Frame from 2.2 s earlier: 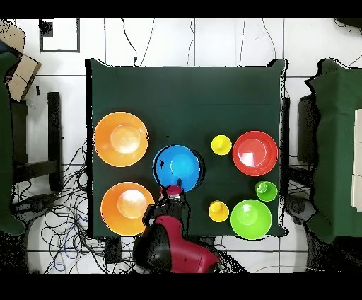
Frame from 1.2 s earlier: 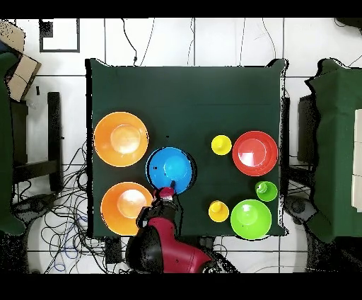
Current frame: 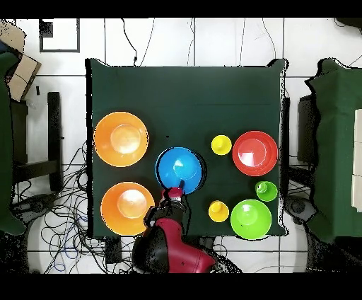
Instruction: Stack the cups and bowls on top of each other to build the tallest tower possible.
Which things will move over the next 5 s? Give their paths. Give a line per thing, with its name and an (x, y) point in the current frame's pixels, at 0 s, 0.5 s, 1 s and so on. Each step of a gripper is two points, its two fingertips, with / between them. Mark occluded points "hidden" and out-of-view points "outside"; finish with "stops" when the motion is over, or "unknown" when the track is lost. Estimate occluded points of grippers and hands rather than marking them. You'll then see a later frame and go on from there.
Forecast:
blue bowl: (180, 171) (179, 172) (175, 173) (173, 174) (173, 174) (173, 175) (173, 176) (173, 176) (175, 177) stops
gripper: (181, 182)/(181, 182) (181, 183)/(181, 183) (177, 185)/(177, 185) (175, 185)/(175, 185) (176, 185)/(176, 185) (176, 186)/(176, 186) (175, 187)/(175, 187) (176, 188)/(176, 188) (178, 189)/(178, 189) stops

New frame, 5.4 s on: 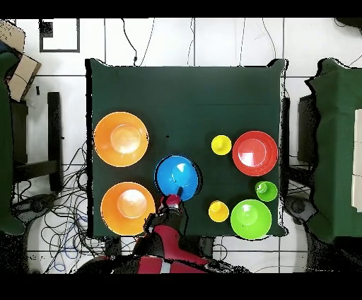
blue bowl: (177, 178) (177, 178) (177, 178) (178, 179) (193, 183) (197, 186) (198, 186) (199, 185) (199, 185) (199, 184) (200, 181)
gripper: (179, 189)/(179, 189) (179, 189)/(179, 189) (179, 189)/(179, 189) (179, 189)/(179, 189) (179, 185)/(181, 193) (179, 185)/(181, 193) (180, 185)/(181, 193) (181, 185)/(182, 193) (181, 185)/(183, 193) (181, 184)/(183, 192) (182, 181)/(184, 189)

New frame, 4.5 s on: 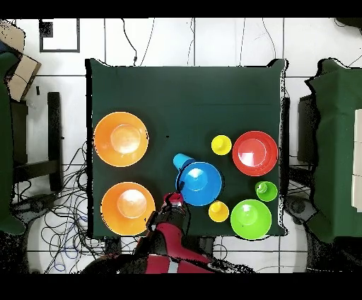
blue bowl: (199, 184) (200, 181) (192, 169) (192, 164) (193, 163) (193, 164) (197, 172) (203, 179) (201, 174) (203, 178) (203, 178)
light blue cup: (185, 165) (184, 162) (163, 152) (156, 154) (158, 152) (162, 149) (167, 145) (171, 141) stops
gripper: (181, 183)/(183, 191) (183, 180)/(184, 188) (185, 177)/(186, 185) (187, 172)/(188, 180) (191, 170)/(191, 179) (197, 179)/(197, 188) (213, 186)/(212, 196) (218, 184)/(217, 194) (216, 178)/(215, 188) (218, 177)/(217, 189) (224, 170)/(223, 182)

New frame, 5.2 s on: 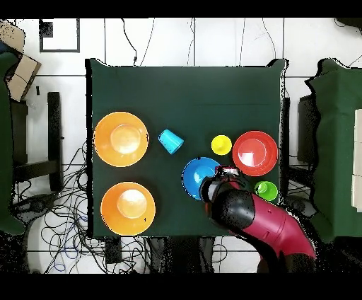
gripper: (225, 169)/(224, 181) (229, 169)/(228, 180) (215, 164)/(218, 174) (218, 168)/(221, 179) (227, 171)/(229, 182) (235, 171)/(237, 182) (237, 168)/(238, 180) (235, 168)/(235, 179) (232, 171)/(232, 182) (231, 174)/(232, 185) (231, 178)/(232, 189)

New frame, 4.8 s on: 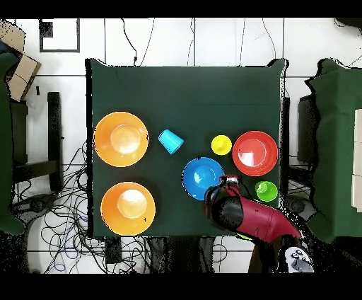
gripper: (231, 178)/(232, 188) (232, 177)/(233, 188) (234, 176)/(235, 186) (235, 174)/(236, 185) (236, 168)/(237, 179) (238, 163)/(239, 174) (239, 163)/(240, 174) (244, 167)/(245, 178) (247, 170)/(248, 180) stops

